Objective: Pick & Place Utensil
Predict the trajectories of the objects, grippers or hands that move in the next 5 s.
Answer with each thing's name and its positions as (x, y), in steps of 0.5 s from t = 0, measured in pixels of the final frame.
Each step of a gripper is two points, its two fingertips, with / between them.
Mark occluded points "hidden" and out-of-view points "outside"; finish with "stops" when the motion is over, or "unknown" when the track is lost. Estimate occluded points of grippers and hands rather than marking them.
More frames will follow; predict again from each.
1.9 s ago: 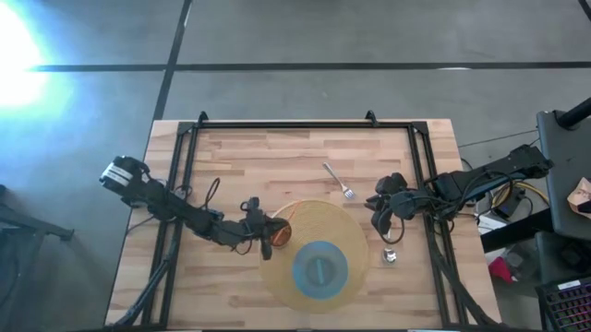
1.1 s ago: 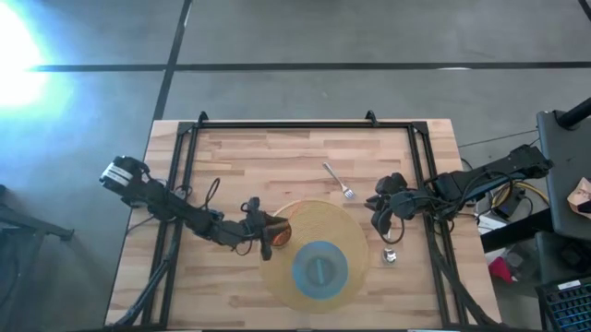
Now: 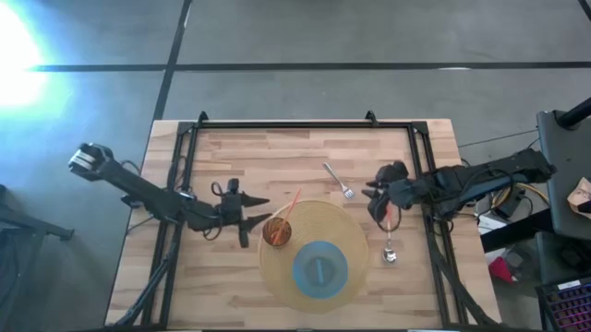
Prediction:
silver fork: (339, 182) (339, 182) (339, 182) (339, 182) (339, 182) (339, 182) (339, 181) (344, 178) (352, 175) (362, 183) (360, 199)
robot's left gripper: (269, 201)/(272, 213) (257, 196)/(260, 207) (253, 195)/(255, 206) (247, 189)/(250, 201) stops
robot's right gripper: (362, 191)/(366, 185) (362, 172)/(367, 167) (353, 175)/(358, 170) (342, 177)/(347, 171) (339, 182)/(344, 176) (335, 183)/(340, 178) (337, 184)/(342, 179) (343, 180)/(344, 180) (349, 178)/(349, 177) (363, 185)/(363, 185) (362, 202)/(362, 202)

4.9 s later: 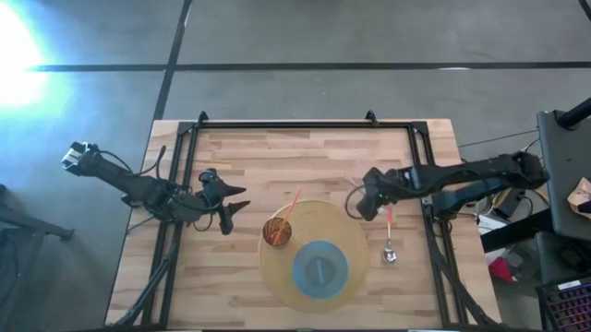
silver fork: (364, 194) (349, 212) (339, 225) (329, 237) (320, 244) (317, 250) (316, 254) stops
robot's right gripper: (364, 198)/(364, 198) (349, 215)/(349, 215) (342, 226)/(342, 226) (327, 238)/(327, 238) (319, 246)/(319, 246) (316, 251)/(316, 251) stops

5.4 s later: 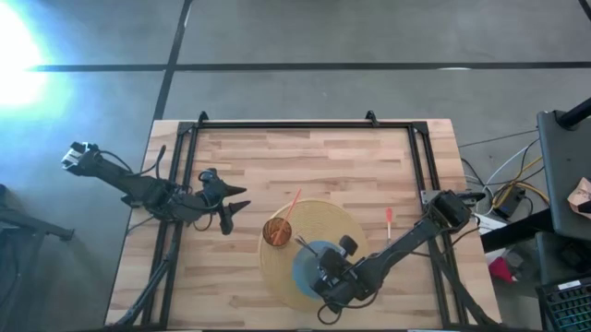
robot's right gripper: (317, 256)/(317, 256) (318, 257)/(318, 257) (317, 260)/(320, 256) (322, 256)/(327, 249) (346, 236)/(351, 229) (374, 222)/(379, 217) (393, 220)/(399, 218) (391, 227)/(397, 225) (386, 234)/(392, 233) stops

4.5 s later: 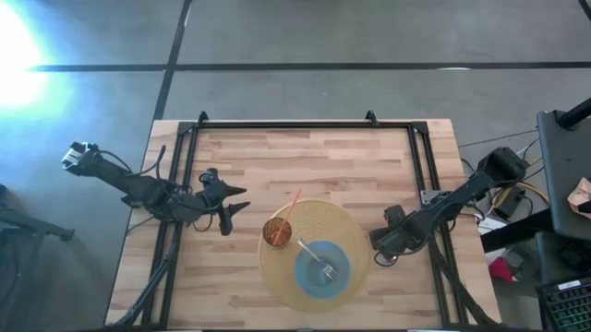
orange-handled spoon: (389, 236) (390, 236) (389, 233) (384, 228) (379, 222) (374, 220) (354, 226) (337, 248) (323, 258) (322, 263) (322, 264)
robot's right gripper: (387, 237)/(393, 236) (388, 236)/(391, 236) (391, 234)/(392, 234) (383, 232)/(384, 232) (378, 225)/(378, 225) (376, 217)/(376, 216) (352, 223)/(353, 223) (334, 244)/(334, 244) (321, 260)/(321, 260) (318, 264)/(318, 264) (316, 264)/(316, 263)

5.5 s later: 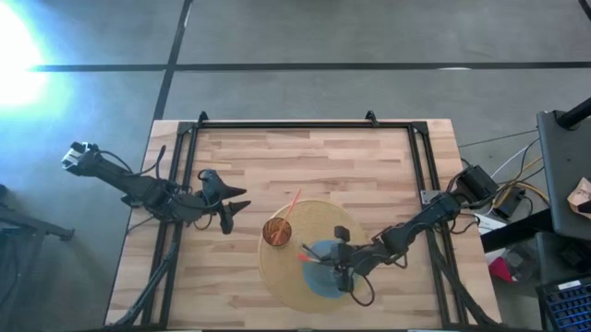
robot's left gripper: (246, 191)/(250, 201) (246, 192)/(250, 201) (246, 192)/(250, 201) (243, 199)/(245, 208) (227, 202)/(227, 202) (222, 215)/(222, 215) (225, 222)/(225, 222) stops
robot's right gripper: (318, 262)/(318, 262) (318, 263)/(318, 262) (318, 265)/(318, 260) (325, 269)/(324, 264) (342, 235)/(342, 235) (363, 216)/(363, 216) (378, 197)/(378, 197) (375, 190)/(375, 190) (373, 185)/(373, 185) (377, 179)/(377, 179) (377, 179)/(377, 179)

